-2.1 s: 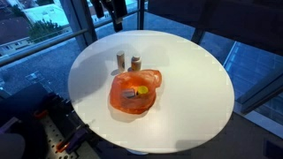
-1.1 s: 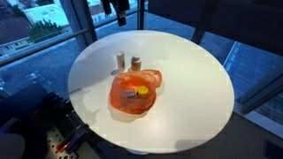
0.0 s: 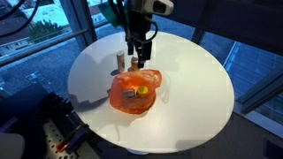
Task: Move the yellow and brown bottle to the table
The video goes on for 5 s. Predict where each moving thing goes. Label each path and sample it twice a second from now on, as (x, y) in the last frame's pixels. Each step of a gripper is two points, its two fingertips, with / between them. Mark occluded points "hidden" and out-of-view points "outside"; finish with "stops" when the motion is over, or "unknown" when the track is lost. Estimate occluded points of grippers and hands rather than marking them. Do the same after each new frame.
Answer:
gripper: (140, 68)/(131, 56) (143, 81)/(134, 68) (144, 83)/(136, 70) (139, 86)/(130, 72) (134, 93)/(126, 78) (132, 94)/(124, 80) (131, 91)/(123, 77) (132, 92)/(124, 77) (133, 94)/(124, 80) (137, 96)/(128, 81) (140, 95)/(131, 80)

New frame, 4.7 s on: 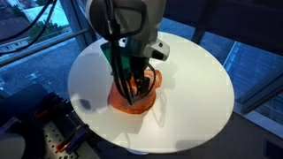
brown bottle with yellow cap: (141, 95) (141, 95) hidden hidden (142, 90) (146, 78) (159, 69) (170, 73) (176, 83) (174, 89) (173, 84)
gripper: (138, 96)/(129, 81) (142, 95)/(132, 80) (146, 95)/(136, 81) (146, 96)/(140, 87) (147, 91)/(141, 85) (149, 76)/(144, 70) (162, 64)/(156, 58) (179, 67)/(173, 59) (182, 82)/(176, 74) (180, 87)/(175, 80) (178, 82)/(174, 75)

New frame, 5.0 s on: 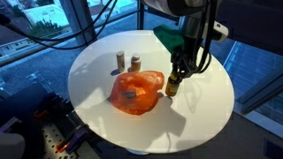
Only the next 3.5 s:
gripper: (178, 82)/(174, 75) (178, 81)/(174, 74) (179, 80)/(176, 73) (179, 83)/(176, 76) (179, 83)/(173, 71) (174, 58)/(163, 47) (156, 37)/(139, 29) (141, 12)/(118, 6)

